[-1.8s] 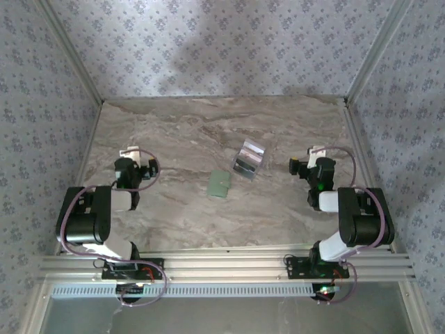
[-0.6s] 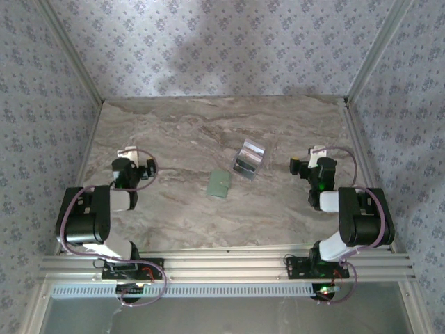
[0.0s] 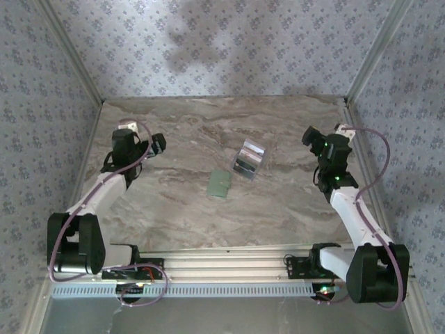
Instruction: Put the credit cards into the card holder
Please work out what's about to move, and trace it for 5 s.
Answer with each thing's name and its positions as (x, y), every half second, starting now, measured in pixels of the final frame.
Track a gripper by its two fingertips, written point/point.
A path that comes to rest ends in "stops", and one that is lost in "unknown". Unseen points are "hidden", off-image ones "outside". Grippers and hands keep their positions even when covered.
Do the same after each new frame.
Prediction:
clear plastic stand with cards: (248, 159) (248, 159) (248, 159) (248, 154) (248, 150) stops
robot's left gripper: (138, 144)/(160, 137) (194, 165)/(204, 163) (208, 180)/(216, 179) (209, 184)/(216, 184) (210, 185)/(214, 185) (212, 189)/(215, 188) (211, 189)/(215, 189) (209, 189)/(212, 188) (209, 192)/(211, 191) stops
robot's right gripper: (313, 130)/(335, 143) (265, 171)/(277, 173) (254, 181)/(262, 182) (245, 171)/(249, 171) (239, 171)/(249, 171) (223, 185)/(231, 183) (220, 186)/(229, 184) (218, 186)/(228, 184) (214, 186)/(224, 183) (215, 186)/(224, 183) (217, 186)/(220, 185)

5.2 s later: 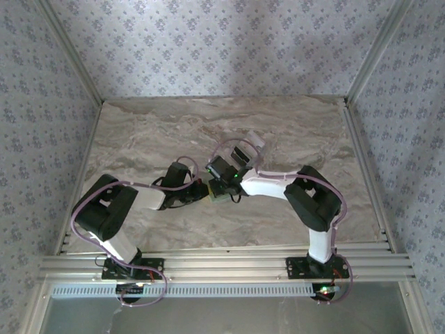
green card holder wallet: (220, 189) (224, 190) (234, 193) stops
robot's left gripper: (209, 193)/(209, 193) (215, 193)/(215, 193) (224, 197)/(224, 197) stops
robot's right gripper: (219, 185)/(220, 185) (240, 188)/(243, 188) (251, 190)/(264, 189) (231, 185)/(241, 185) (232, 186)/(241, 186) (231, 188)/(242, 186) (231, 187)/(241, 186) (231, 187)/(240, 186) (232, 185)/(237, 184) (232, 186)/(238, 186) (233, 185)/(233, 185)

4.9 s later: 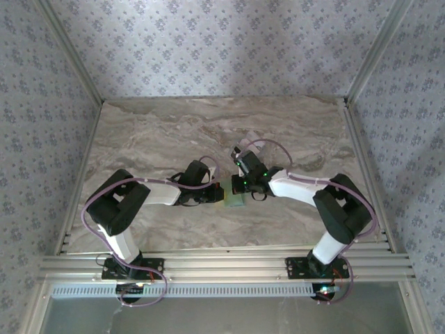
green card holder wallet: (233, 193) (232, 193) (220, 200) (219, 200) (225, 199) (227, 196) (226, 194) (224, 195) (223, 196) stops
robot's left gripper: (224, 197)/(224, 197) (220, 199)/(226, 198) (200, 206)/(212, 203) (202, 204)/(203, 204) (214, 204)/(214, 204) (214, 203)/(215, 203) (210, 202)/(215, 199) (188, 202)/(196, 197) (183, 196)/(190, 193) (184, 191)/(191, 187) (186, 178)/(194, 174)
robot's right gripper: (234, 185)/(234, 185) (223, 185)/(224, 185) (219, 189)/(220, 189) (219, 190)/(219, 190) (222, 189)/(222, 189) (211, 189)/(213, 189) (209, 188)/(214, 189) (211, 198)/(216, 198) (218, 204)/(220, 203) (210, 211)/(223, 204) (198, 214)/(217, 203)

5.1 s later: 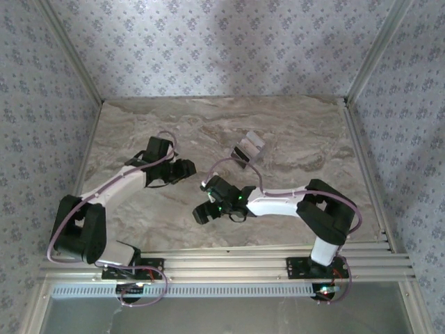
green card holder wallet: (220, 198) (216, 199) (211, 201) (213, 201) (215, 201) (218, 202) (231, 196) (234, 196) (233, 197) (231, 198) (230, 199)
robot's left gripper: (187, 176)/(195, 172) (192, 173)/(199, 169) (206, 176)/(210, 175) (201, 191)/(205, 190) (199, 198)/(203, 197) (205, 188)/(208, 187) (193, 176)/(197, 174) (186, 181)/(190, 179) (186, 182)/(191, 180) (215, 183)/(216, 183) (216, 193)/(216, 193)
robot's right gripper: (198, 215)/(217, 204) (200, 216)/(211, 207) (201, 217)/(210, 208) (200, 223)/(217, 208) (199, 220)/(216, 207) (210, 215)/(216, 211) (241, 194)/(242, 194) (228, 200)/(235, 196) (214, 208)/(230, 202) (216, 205)/(225, 202) (217, 206)/(225, 203)

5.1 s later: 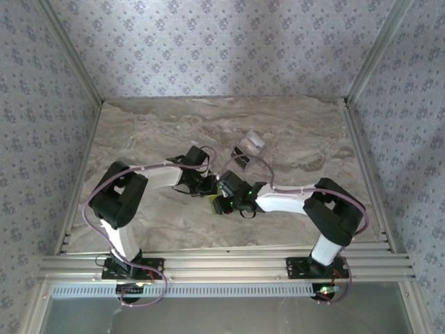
robot's left gripper: (215, 195)/(216, 194) (215, 194)/(216, 194) (215, 194)/(216, 194) (215, 194)/(216, 194) (215, 194)/(216, 194) (215, 194)/(216, 194) (215, 194)/(216, 194) (215, 194)/(216, 194) (216, 194)/(216, 194) (211, 194)/(212, 193) (198, 190)/(204, 188)
robot's right gripper: (217, 206)/(226, 202) (221, 192)/(243, 187) (230, 181)/(237, 179) (234, 188)/(242, 185) (233, 188)/(242, 185) (235, 188)/(236, 187) (230, 189)/(232, 188) (222, 195)/(234, 194) (221, 204)/(233, 202) (213, 203)/(225, 201) (208, 204)/(223, 201)

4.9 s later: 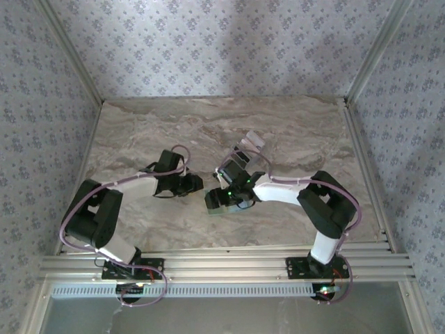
clear plastic stand with cards: (248, 150) (248, 150) (248, 150) (246, 150) (240, 153) (238, 154) stops
robot's left gripper: (198, 189)/(203, 187) (207, 191)/(214, 191) (205, 197)/(212, 198) stops
robot's right gripper: (208, 204)/(222, 201) (225, 188)/(238, 187) (252, 159)/(269, 161) (251, 141)/(269, 144) (243, 152)/(257, 153) (238, 156)/(255, 157) (238, 148)/(254, 149) (236, 150)/(251, 151) (237, 148)/(249, 150) (240, 148)/(248, 149) (243, 147)/(248, 148)

